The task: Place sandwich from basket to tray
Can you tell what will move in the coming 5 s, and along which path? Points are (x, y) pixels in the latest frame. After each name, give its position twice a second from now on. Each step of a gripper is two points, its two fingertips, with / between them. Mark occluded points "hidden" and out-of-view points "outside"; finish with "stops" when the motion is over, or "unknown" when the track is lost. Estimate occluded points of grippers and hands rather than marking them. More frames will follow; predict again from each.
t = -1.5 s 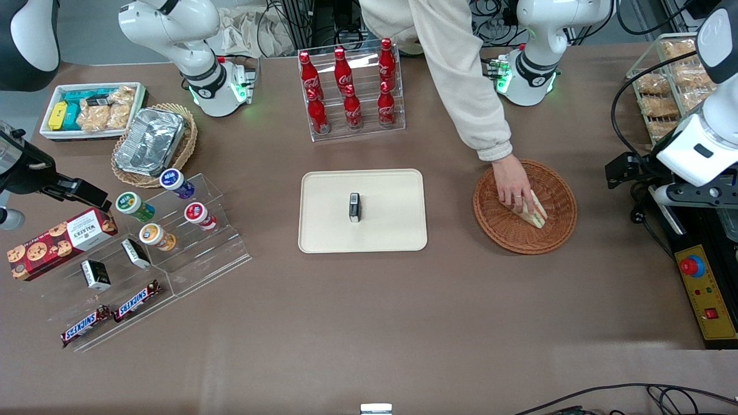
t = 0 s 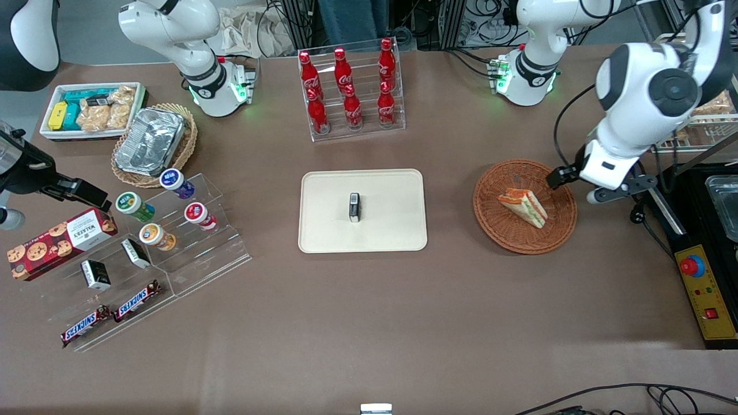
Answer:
wrapped triangular sandwich: (524, 206) (524, 206) (524, 206) (524, 206) (530, 207) (543, 208) (556, 210) (577, 196) (590, 187) (569, 183) (511, 182)
gripper: (554, 187)/(589, 177) (525, 209)/(550, 190) (516, 209)/(539, 191) (515, 211)/(537, 193) (516, 210)/(530, 198) (525, 210)/(531, 204) (553, 208)/(559, 205) (579, 181)/(586, 179) (587, 178)/(595, 176) (566, 172)/(574, 171) (499, 165)/(507, 165)

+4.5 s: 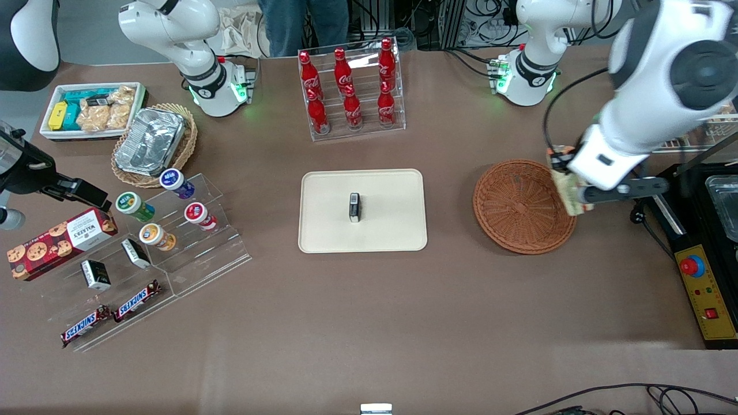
wrapped triangular sandwich: (568, 183) (510, 182) (445, 196) (416, 207) (406, 217) stops
gripper: (565, 172)/(573, 171) (498, 165)/(506, 165) (436, 183)/(442, 183) (411, 194)/(416, 195) (398, 208)/(404, 209) (396, 211)/(418, 214) (430, 206)/(464, 213) (511, 209)/(551, 217) (547, 197)/(591, 207) (577, 186)/(624, 193) (597, 185)/(644, 187)

